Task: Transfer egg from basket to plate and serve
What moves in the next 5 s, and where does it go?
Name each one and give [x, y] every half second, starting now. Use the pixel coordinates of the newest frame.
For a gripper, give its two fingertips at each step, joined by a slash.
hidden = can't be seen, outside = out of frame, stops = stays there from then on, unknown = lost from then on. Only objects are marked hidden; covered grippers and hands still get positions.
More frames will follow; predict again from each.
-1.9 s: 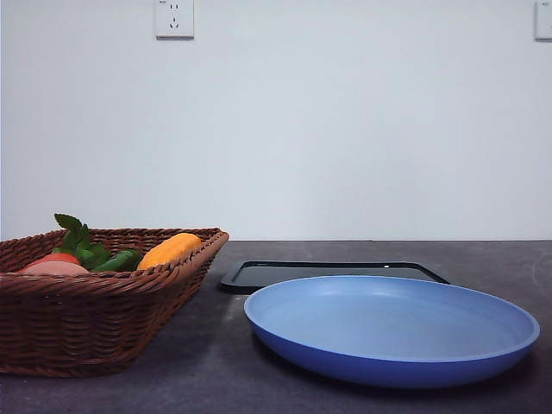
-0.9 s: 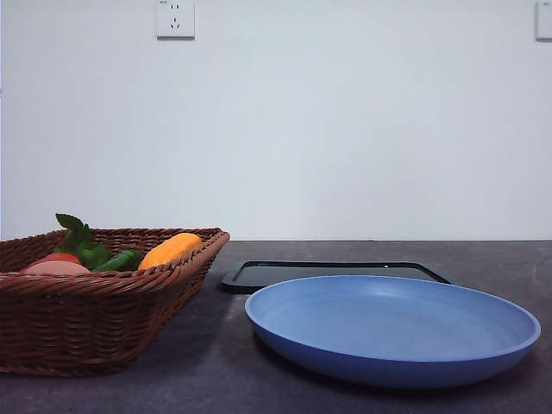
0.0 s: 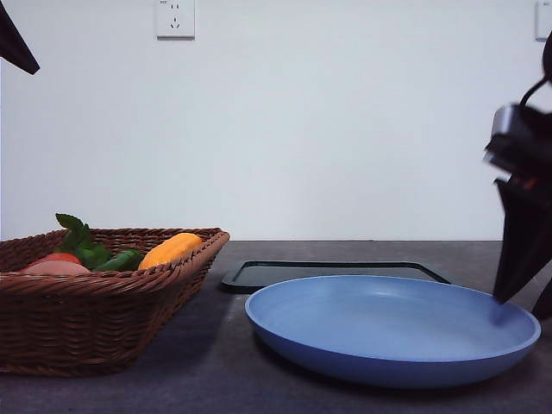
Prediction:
blue plate: [392, 328] [388, 328] [422, 302] [449, 278] [451, 280] [452, 282] [452, 282] [450, 280] [434, 271] [400, 254] [393, 198]
pinkish-brown egg: [56, 283] [56, 283] [56, 283] [56, 283] [56, 283] [56, 283] [69, 281] [72, 281] [174, 153] [364, 34] [388, 178]
robot's left gripper: outside/[26, 72] outside/[26, 72] outside/[37, 82] [27, 171]/[68, 158] [50, 233]/[72, 242] [79, 246]/[90, 258] [65, 302]/[74, 313] [66, 312]/[69, 315] [169, 170]/[175, 167] [378, 40]/[388, 29] [397, 191]/[419, 184]
robot's right gripper: [498, 296]/[527, 309] [486, 332]/[486, 332] [518, 287]/[518, 287] [547, 249]/[547, 249] [547, 249]/[547, 249] [547, 249]/[547, 249] [547, 249]/[547, 249] [544, 248]/[544, 248] [537, 246]/[537, 246] [496, 248]/[496, 248] [481, 189]/[481, 189]

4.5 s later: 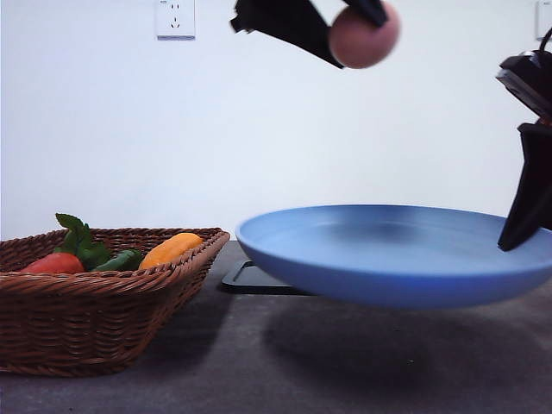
blue plate: [400, 254] [393, 198] [398, 231] [387, 248] [368, 255] [348, 262] [340, 265] stops
pinkish-brown egg: [364, 34] [388, 178] [410, 207] [402, 226] [373, 238] [344, 251] [325, 255] [311, 253] [297, 251] stops
robot's left gripper: [378, 40]/[388, 29] [397, 191]/[419, 184] [394, 194]/[441, 182] [322, 17]/outside outside outside outside outside outside outside outside
robot's right gripper: [496, 248]/[496, 248] [481, 189]/[481, 189] [489, 225]/[489, 225] [488, 251]/[488, 251] [413, 221]/[413, 221] [399, 262]/[399, 262] [398, 256]/[416, 266] [461, 179]/[465, 180] [471, 22]/[471, 22] [493, 40]/[493, 40] [524, 96]/[524, 96]

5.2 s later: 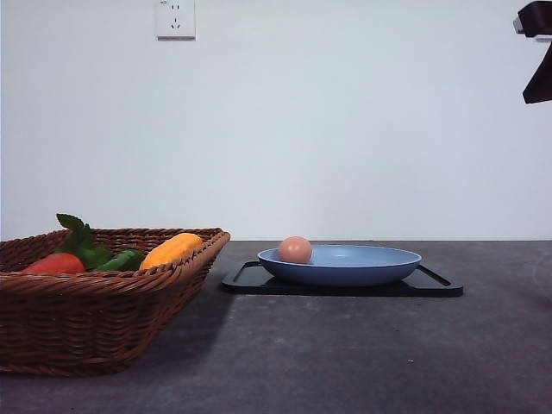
robot's right gripper: [522, 88]/[522, 88] [522, 87]/[522, 87] [522, 86]/[522, 86] [522, 87]/[522, 87] [522, 87]/[522, 87] [522, 87]/[522, 87] [528, 87]/[528, 87] outside outside outside outside

